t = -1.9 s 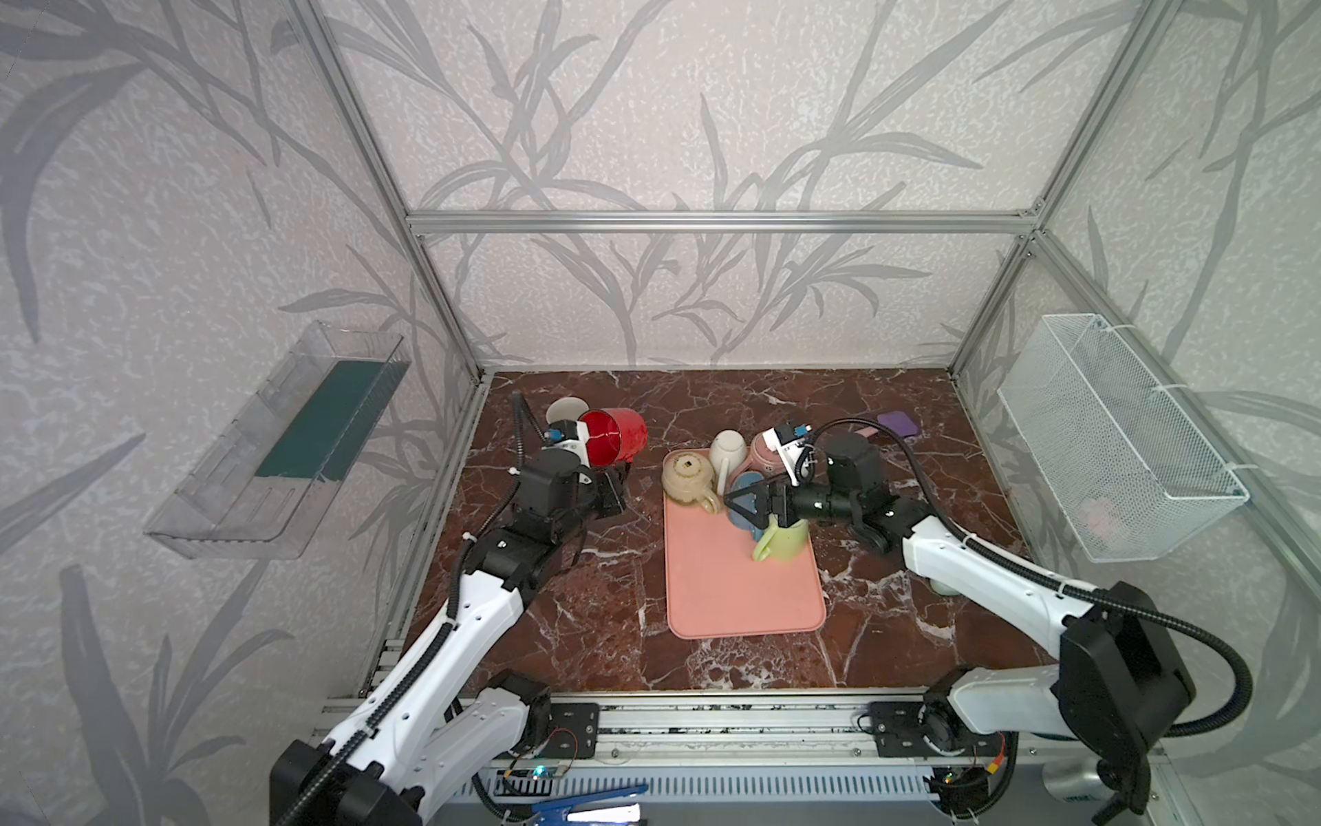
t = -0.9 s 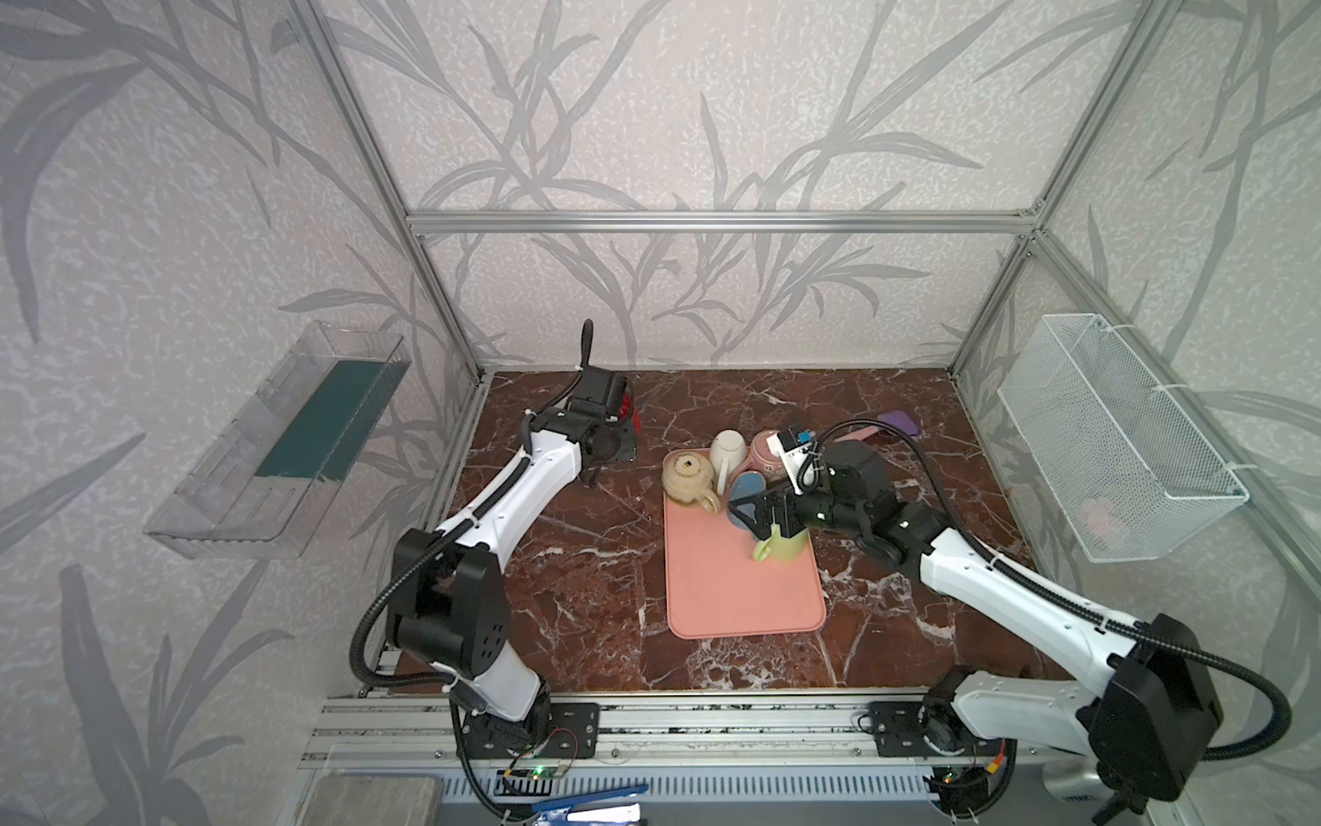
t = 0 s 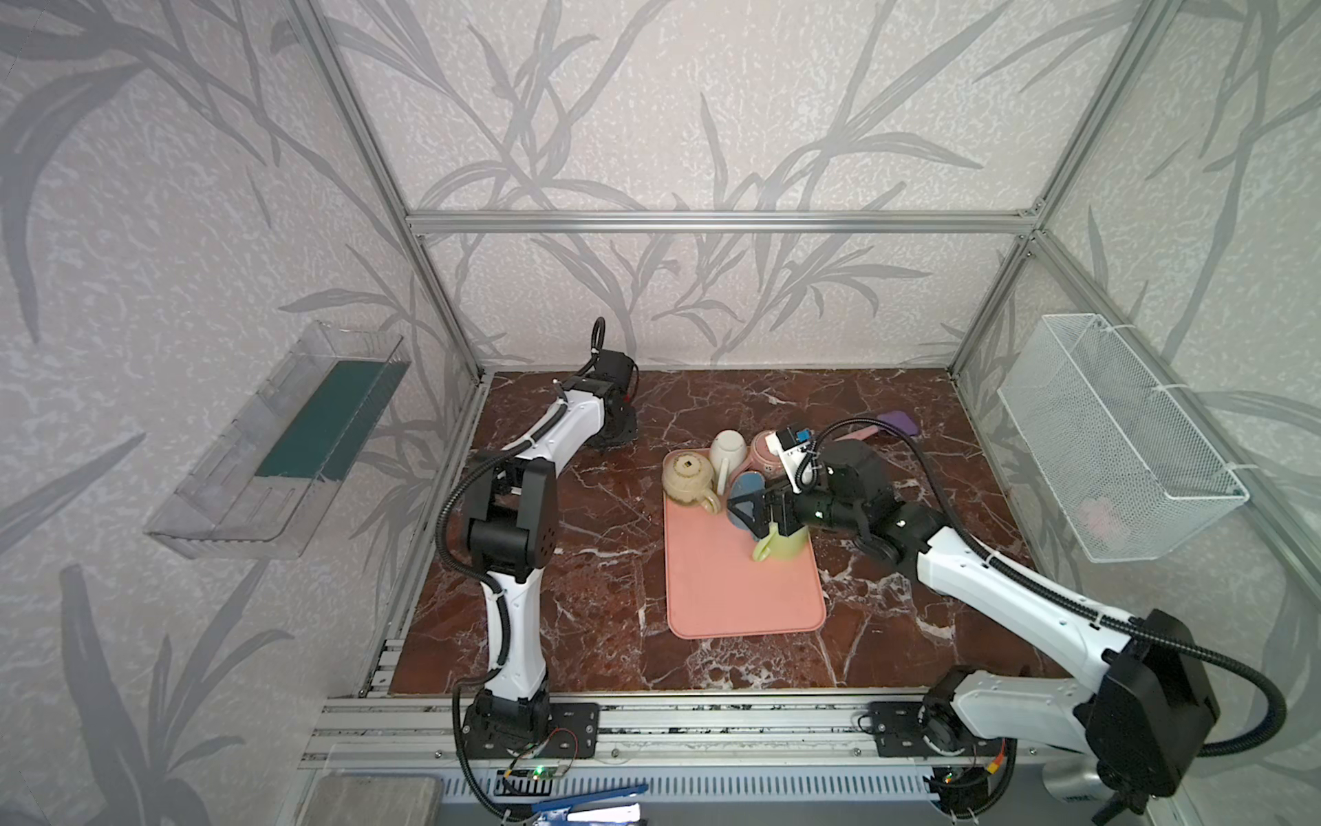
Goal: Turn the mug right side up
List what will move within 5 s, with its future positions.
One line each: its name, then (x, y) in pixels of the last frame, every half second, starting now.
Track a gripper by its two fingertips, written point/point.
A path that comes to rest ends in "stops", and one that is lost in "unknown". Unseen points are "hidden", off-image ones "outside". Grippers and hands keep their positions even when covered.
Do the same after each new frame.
robot's left gripper: (611, 436)/(615, 436) (611, 442)/(615, 442) (610, 442)/(614, 442) (606, 435)/(618, 434) (597, 427)/(623, 425) (569, 435)/(622, 429) (553, 483)/(609, 476) (552, 516)/(606, 508) stops
robot's right gripper: (728, 505)/(764, 487) (728, 505)/(764, 487) (728, 504)/(764, 486) (730, 502)/(766, 485) (734, 502)/(771, 485) (739, 501)/(772, 486) (708, 509)/(743, 487) (694, 510)/(728, 488) (694, 506)/(719, 489) (700, 505)/(713, 495) (703, 503)/(711, 497)

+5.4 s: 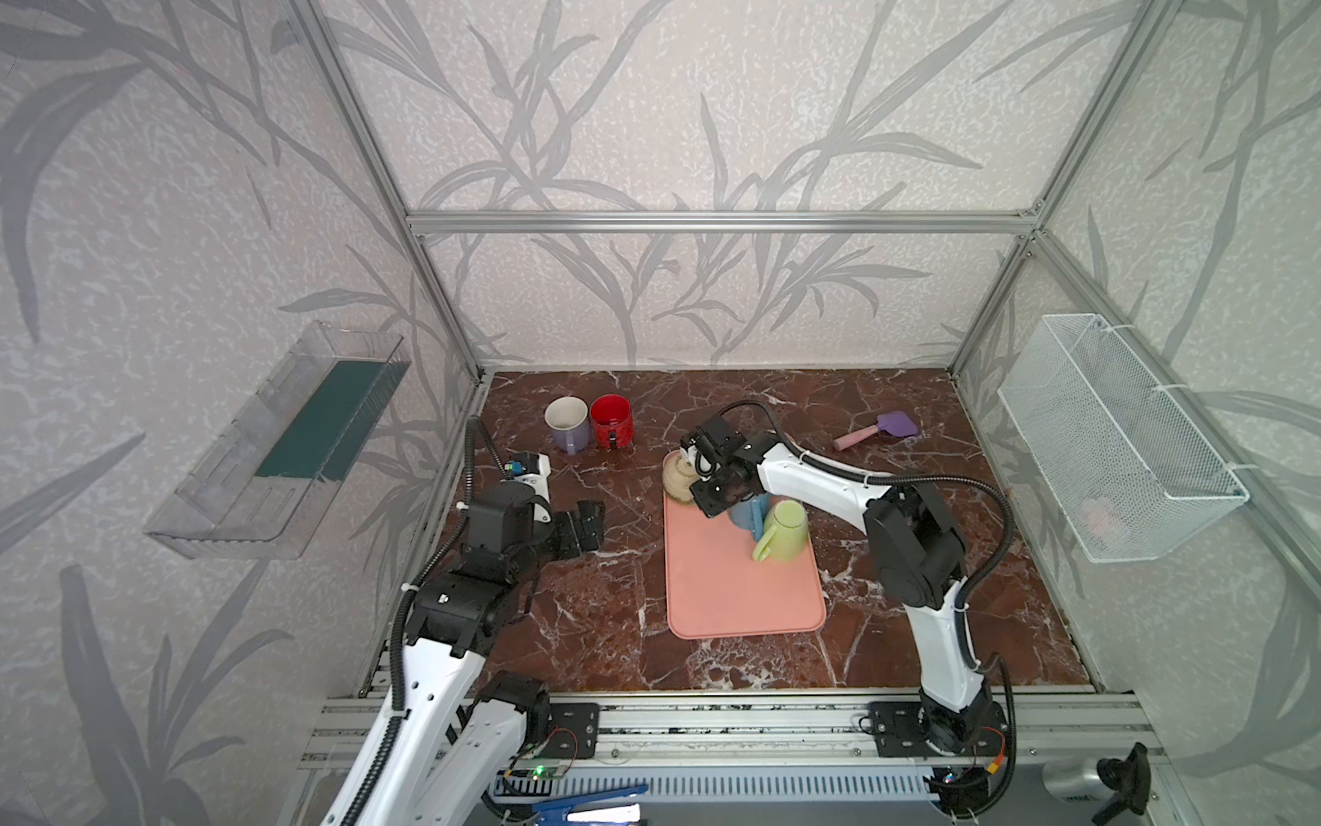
beige round mug: (689, 477) (692, 480) (695, 484) (694, 472) (705, 446) (716, 430) (720, 420) stops
robot's left gripper: (550, 514)/(602, 506) (551, 514)/(602, 505) (552, 514)/(603, 505) (554, 513)/(604, 504) (610, 501)/(639, 484) (673, 472)/(688, 459) (696, 470)/(703, 462) (712, 465)/(715, 457) (721, 460)/(723, 454) stops
robot's right gripper: (702, 504)/(709, 499) (696, 507)/(704, 504) (706, 507)/(714, 506) (703, 493)/(710, 493) (719, 470)/(725, 471) (732, 461)/(735, 463) (731, 446)/(733, 449) stops

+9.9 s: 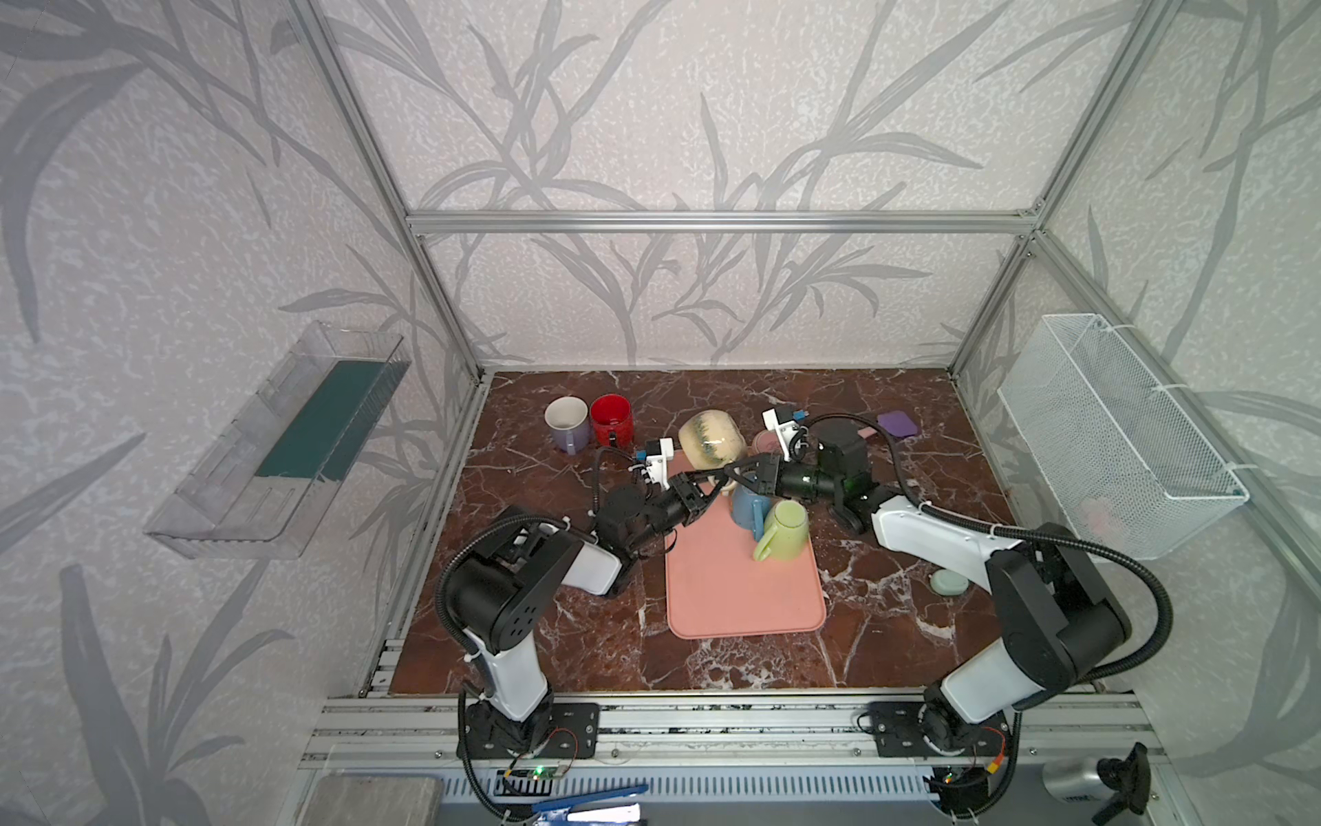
beige round mug: (712, 440) (714, 438) (716, 445) (704, 455) (682, 450) (665, 422) (658, 405) (658, 403) hidden hidden hidden
robot's left gripper: (727, 477)/(729, 474) (727, 475)/(729, 473) (726, 479)/(727, 477) (714, 485)/(716, 483) (689, 490)/(692, 488) (664, 454)/(669, 452) (650, 437)/(656, 436) (654, 423)/(660, 423) (658, 428)/(664, 429) stops
robot's right gripper: (723, 470)/(727, 471) (723, 469)/(727, 470) (723, 473)/(730, 475) (723, 473)/(732, 476) (726, 468)/(734, 468) (742, 480)/(752, 477) (743, 499)/(763, 492) (746, 495)/(772, 487) stops

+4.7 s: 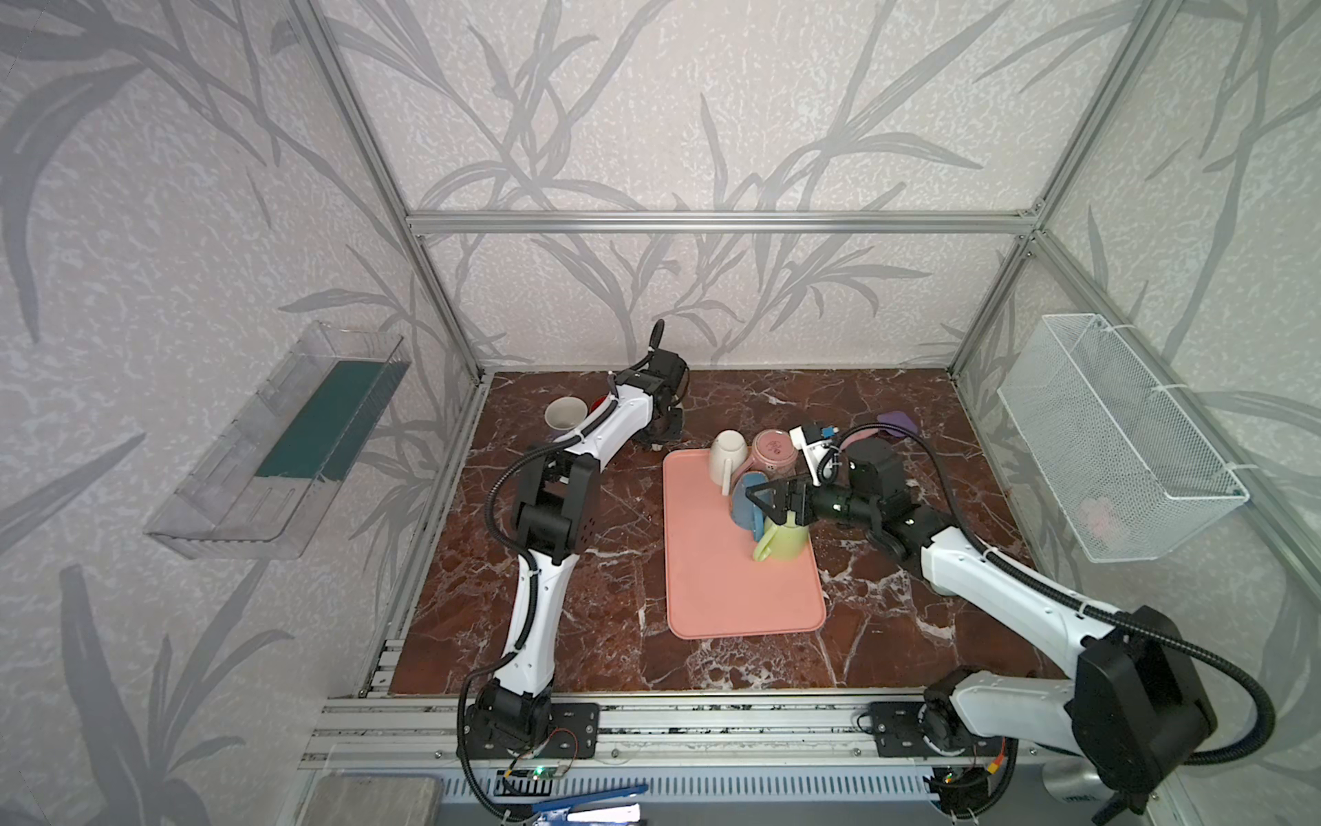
robot's left gripper: (656, 436)/(661, 436) (654, 436)/(660, 436) (651, 438)/(663, 438) (644, 432)/(669, 432) (633, 452)/(679, 458) (629, 502)/(677, 510) (653, 500)/(699, 505) (683, 468)/(725, 473) (699, 458)/(738, 462) (655, 473)/(699, 476) (588, 491)/(636, 486)
robot's right gripper: (747, 492)/(775, 484) (747, 490)/(775, 483) (748, 489)/(776, 483) (750, 489)/(777, 483) (766, 496)/(794, 489) (806, 532)/(837, 524) (810, 542)/(846, 538) (809, 529)/(847, 527) (810, 526)/(843, 524) (779, 494)/(810, 486) (725, 462)/(749, 455)

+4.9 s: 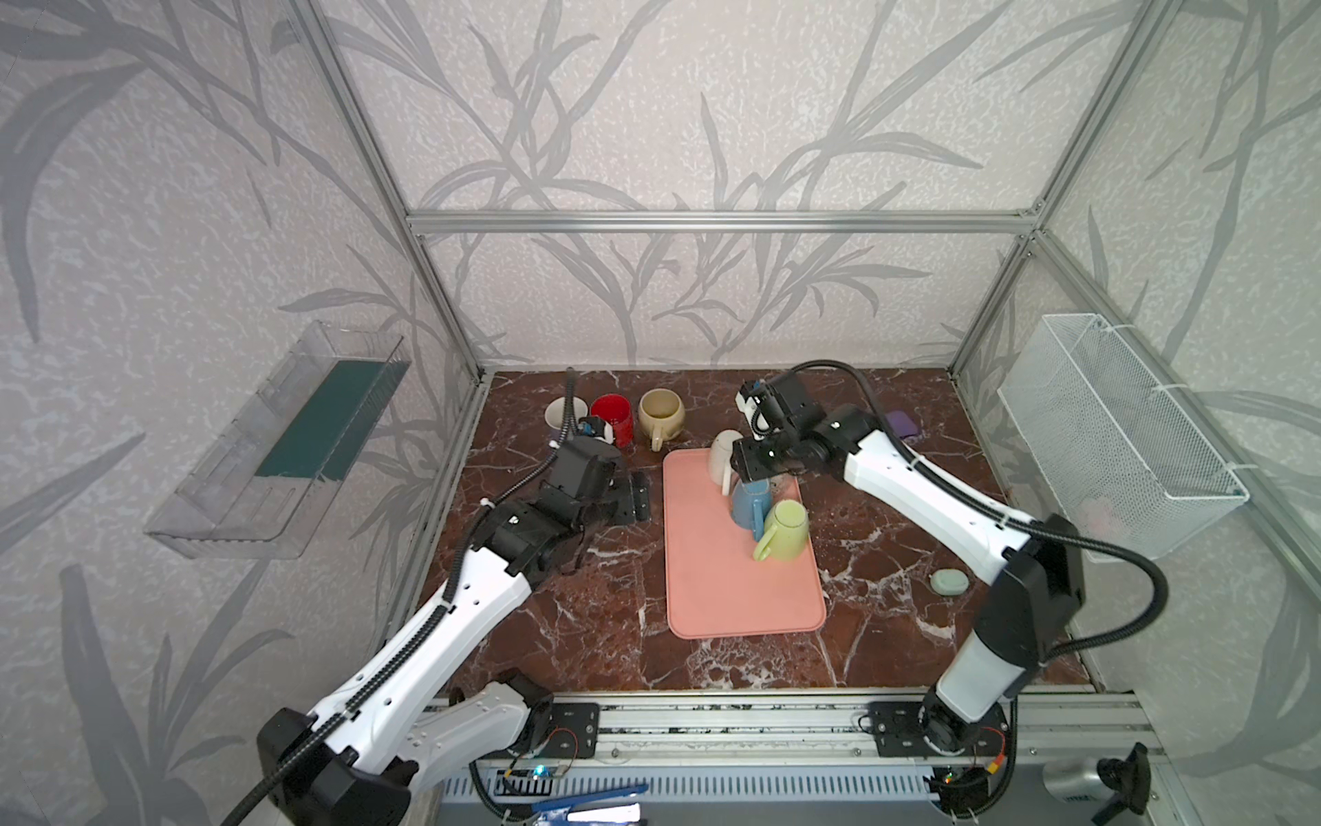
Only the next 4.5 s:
white mug: (729, 456) (729, 456) (729, 456) (728, 456) (727, 456) (727, 456) (716, 453) (700, 455) (687, 466) (683, 494)
robot's left gripper: (599, 487)/(647, 484) (570, 508)/(618, 503) (569, 507)/(617, 503) stops
robot's right gripper: (731, 464)/(757, 457) (708, 464)/(730, 459) (710, 468)/(733, 463) (713, 477)/(731, 473) (716, 476)/(725, 474) (714, 474)/(719, 473) (703, 476)/(708, 475) (688, 486)/(691, 486) (664, 483)/(666, 483) (666, 529)/(668, 528)

